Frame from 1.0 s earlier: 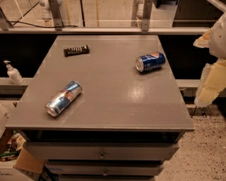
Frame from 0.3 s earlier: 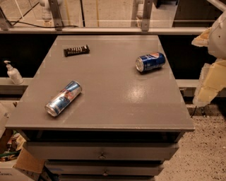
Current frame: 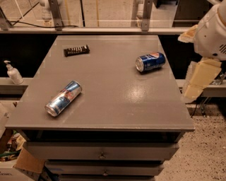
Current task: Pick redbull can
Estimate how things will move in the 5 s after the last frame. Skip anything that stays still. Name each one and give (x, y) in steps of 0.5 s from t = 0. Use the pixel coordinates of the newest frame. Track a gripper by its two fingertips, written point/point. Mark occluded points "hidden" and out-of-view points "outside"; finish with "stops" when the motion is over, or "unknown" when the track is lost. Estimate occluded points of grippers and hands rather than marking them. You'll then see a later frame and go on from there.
robot gripper: (179, 39)/(186, 101) (145, 33)/(160, 92) (113, 33)/(131, 90) (111, 31)/(132, 88) (97, 33)/(125, 89) (78, 46)/(114, 95) (64, 59)/(102, 100) (57, 68)/(97, 106) (52, 76)/(93, 110) (56, 83)/(89, 111) (59, 85)/(84, 107)

